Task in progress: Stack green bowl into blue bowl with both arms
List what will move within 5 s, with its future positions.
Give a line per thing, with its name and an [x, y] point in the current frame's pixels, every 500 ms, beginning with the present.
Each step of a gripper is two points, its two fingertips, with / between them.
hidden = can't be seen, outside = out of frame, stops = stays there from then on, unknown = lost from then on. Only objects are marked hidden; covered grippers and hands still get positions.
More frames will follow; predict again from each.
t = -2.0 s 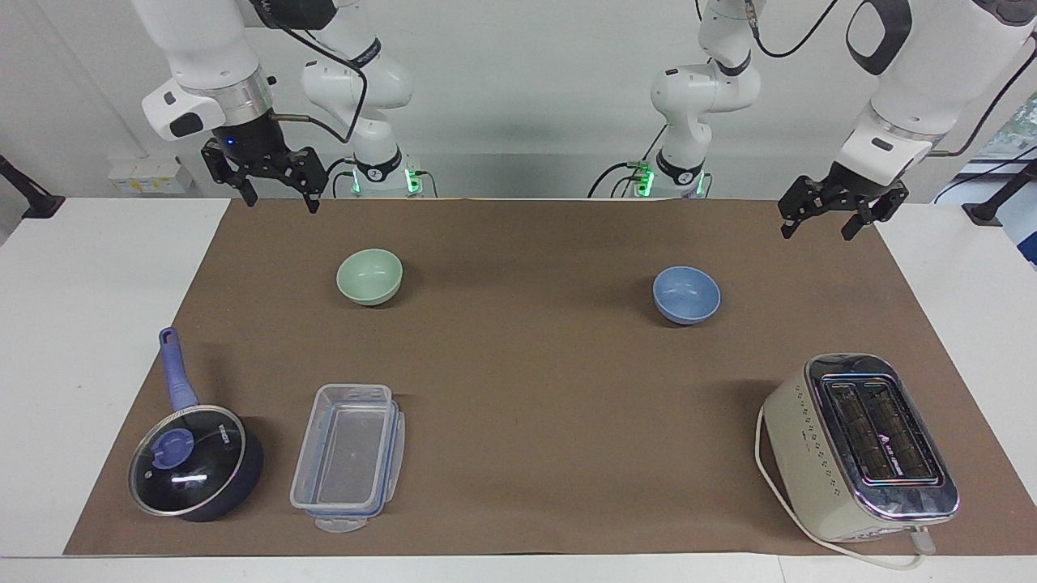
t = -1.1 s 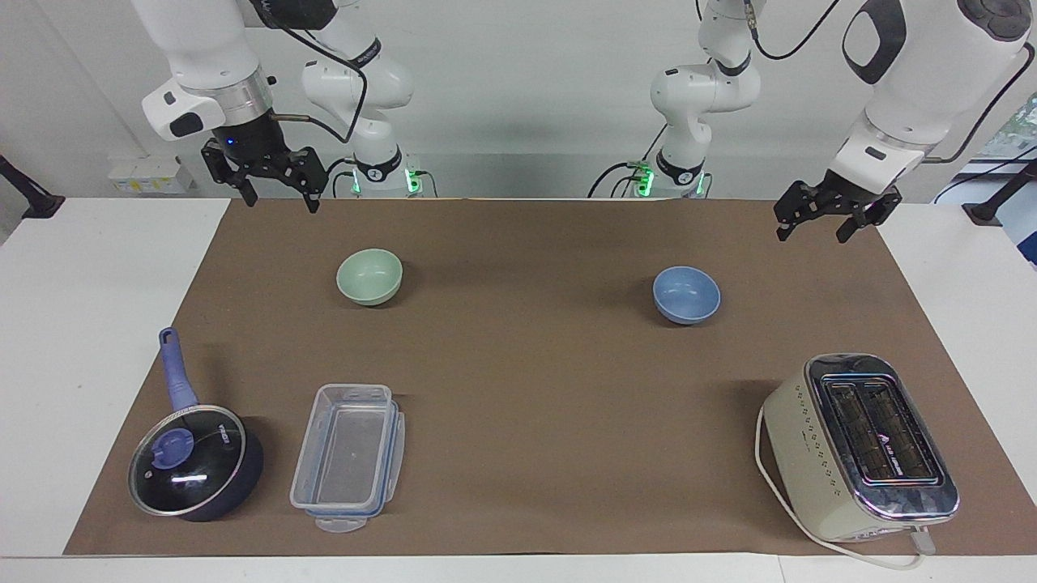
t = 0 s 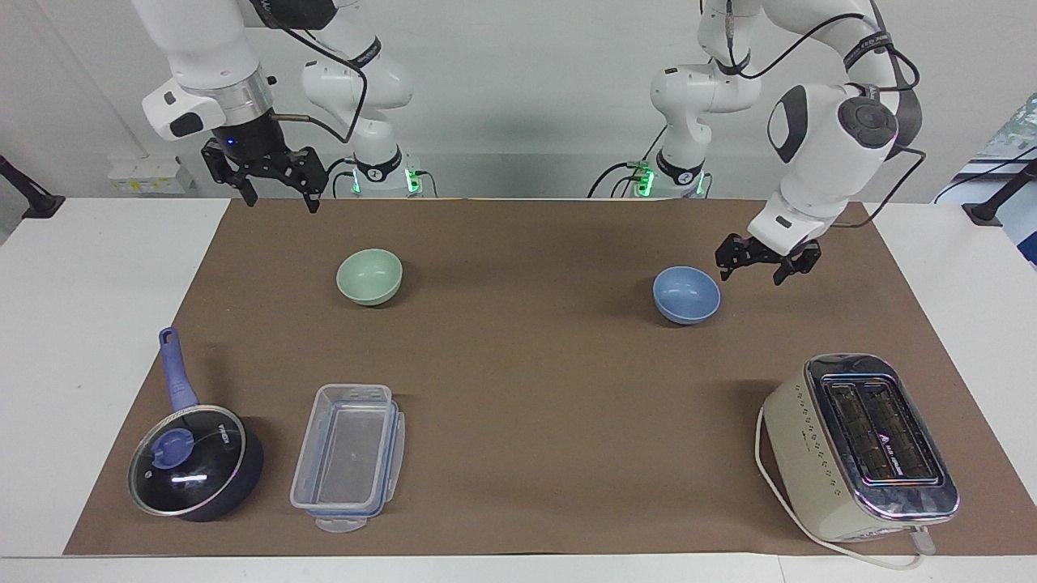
blue bowl: [687, 295] [687, 295] [687, 295] [684, 295] [668, 293] [672, 292] [646, 275] [590, 257] [545, 253] [530, 261] [528, 264]
robot's left gripper: [726, 278]/[776, 281] [695, 293]/[741, 297] [688, 298]/[731, 302] [679, 301]/[715, 306] [693, 305]/[697, 306] [703, 302]/[706, 302] [687, 288]/[690, 289] [621, 272]/[624, 272] [569, 266]/[572, 266] [551, 273]/[556, 275] [542, 266]/[576, 275]

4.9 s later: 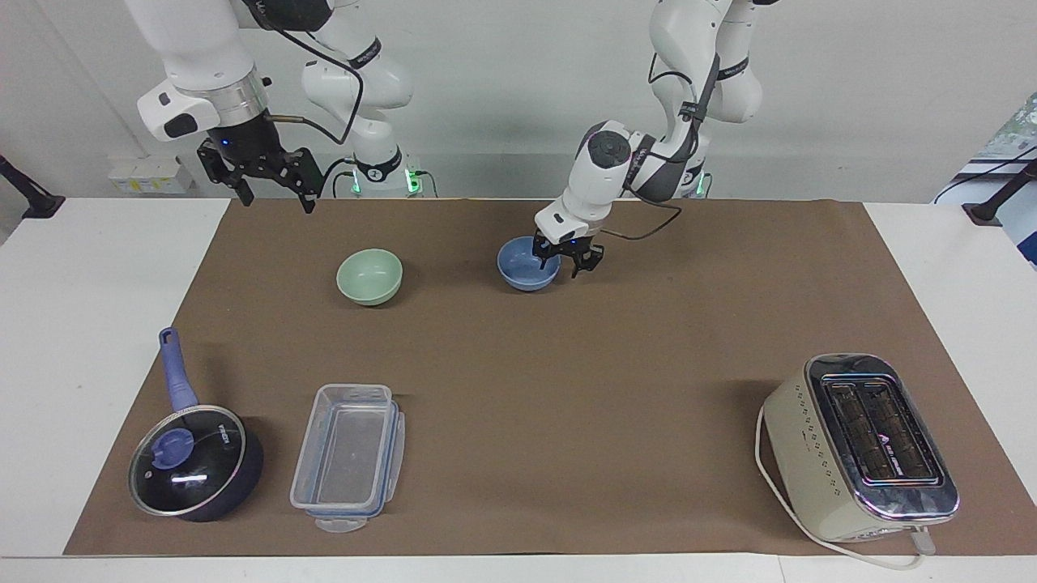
robot's left gripper: [542, 270]/[570, 277] [569, 254]/[612, 263] [646, 265]/[695, 271] [733, 258]/[785, 258] [766, 254]/[822, 258] [769, 253]/[825, 257] [769, 237]/[825, 241] [772, 232]/[828, 234] stops
robot's right gripper: [251, 201]/[308, 208] [251, 201]/[308, 208] [251, 201]/[308, 208] [251, 201]/[308, 208] [251, 201]/[309, 208] [256, 204]/[312, 210] [283, 235]/[331, 239] [308, 259]/[351, 260] [316, 272]/[357, 272] [327, 275]/[354, 274] [345, 276]/[346, 276]

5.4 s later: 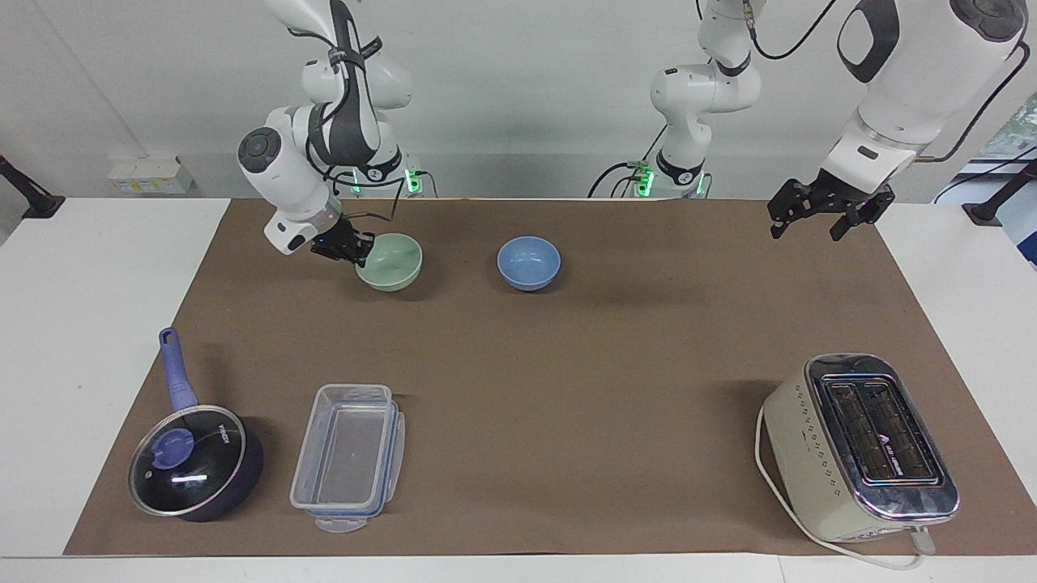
green bowl: [389, 262] [454, 241] [503, 237] [522, 242] [526, 249] [528, 255] stops
robot's right gripper: [360, 265]/[362, 264] [428, 242]/[430, 242] [468, 237]/[470, 236] [489, 246]/[491, 246] [498, 253]/[500, 253] [499, 255]/[501, 255] [494, 255]/[506, 255] [465, 242]/[505, 241] [366, 251]/[413, 253] [279, 226]/[333, 233] [249, 197]/[307, 205]

